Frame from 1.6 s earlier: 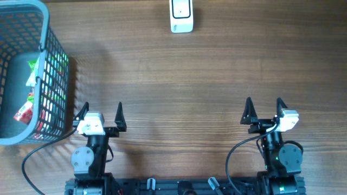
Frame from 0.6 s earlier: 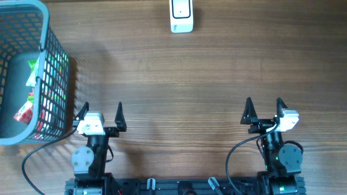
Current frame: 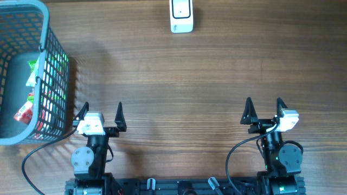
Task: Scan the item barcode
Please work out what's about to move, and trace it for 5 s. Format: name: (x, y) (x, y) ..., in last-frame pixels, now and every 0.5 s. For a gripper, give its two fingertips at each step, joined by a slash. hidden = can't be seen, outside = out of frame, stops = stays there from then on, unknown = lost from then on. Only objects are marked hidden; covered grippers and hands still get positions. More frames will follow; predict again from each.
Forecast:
robot's left gripper: (89, 103)/(119, 103) (89, 103)/(119, 103) (89, 103)/(119, 103) (89, 103)/(119, 103) (88, 102)/(118, 102) (94, 103)/(123, 105) (59, 83)/(99, 84) (46, 17)/(87, 15) outside/(3, 27) outside/(19, 56) (26, 81)/(48, 71)

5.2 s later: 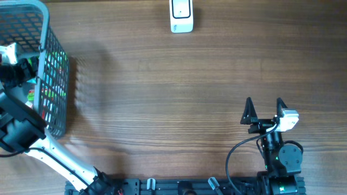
green snack bag: (47, 76) (46, 74) (24, 59) (13, 37) (90, 33) (188, 70) (196, 79) (200, 82) (203, 82) stops
light teal packet: (37, 71) (37, 70) (20, 53) (8, 29) (93, 23) (192, 63) (200, 74) (204, 78) (206, 77) stops
robot's left gripper: (28, 77)/(49, 68) (40, 72)/(44, 70) (29, 60)/(29, 60) outside (95, 19)/(96, 19) (189, 58)/(189, 58) (189, 76)/(211, 72) (183, 82)/(206, 83) (192, 89)/(215, 93) (159, 36)/(187, 34) (11, 60)/(36, 34)

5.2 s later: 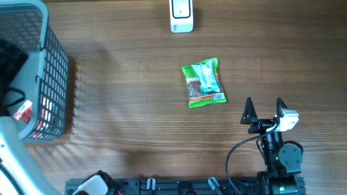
small red tissue pack: (25, 112) (25, 112) (25, 112) hidden hidden hidden hidden (97, 74) (163, 106) (176, 112) hidden
robot's left gripper: outside/(12, 48) (4, 106)/(8, 74) (22, 115)/(18, 87) (26, 118)/(15, 98) (30, 117)/(23, 105) (26, 113)/(24, 109) outside (80, 48)/(86, 41) (143, 79)/(163, 74) (170, 98)/(187, 97) (175, 119)/(191, 117)

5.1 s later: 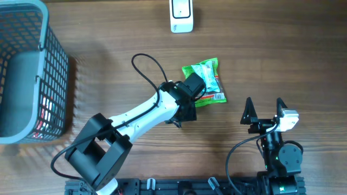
small red tissue pack: hidden (170, 110) (162, 105) hidden hidden hidden (153, 93) hidden hidden hidden hidden
robot's left gripper: (174, 117)/(190, 116) (162, 109)/(177, 107) (143, 95)/(158, 91) (173, 115)/(173, 115) (163, 110)/(163, 110) (138, 99)/(150, 98) (149, 90)/(163, 89) (153, 90)/(163, 90) (149, 87)/(160, 88) (151, 81)/(162, 82) (152, 86)/(157, 87)

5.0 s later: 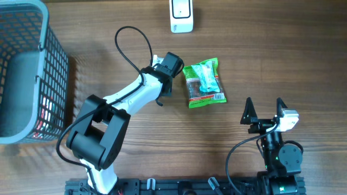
small red tissue pack: hidden hidden hidden hidden (169, 83) (177, 88) (179, 87) (180, 84) (182, 81) (182, 84) (179, 84)
robot's left gripper: (152, 86)/(157, 87) (151, 87)/(155, 87) (152, 88)/(153, 88) (157, 86)/(157, 86) (173, 76)/(173, 76) (176, 86)/(176, 86) (178, 84)/(178, 84) (179, 82)/(179, 82) (180, 79)/(181, 78) (180, 82)/(181, 81) (176, 83)/(186, 76)

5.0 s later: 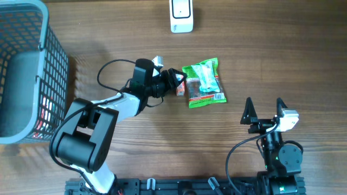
robot's left gripper: (176, 83)/(186, 76) (163, 76)/(178, 67) (66, 25)/(91, 9) outside/(5, 57) (28, 103)/(54, 90) (25, 101)/(51, 91) (18, 100)/(46, 94) (30, 102)/(55, 102) (42, 114)/(63, 113) (40, 115)/(56, 113) (40, 119)/(52, 114)

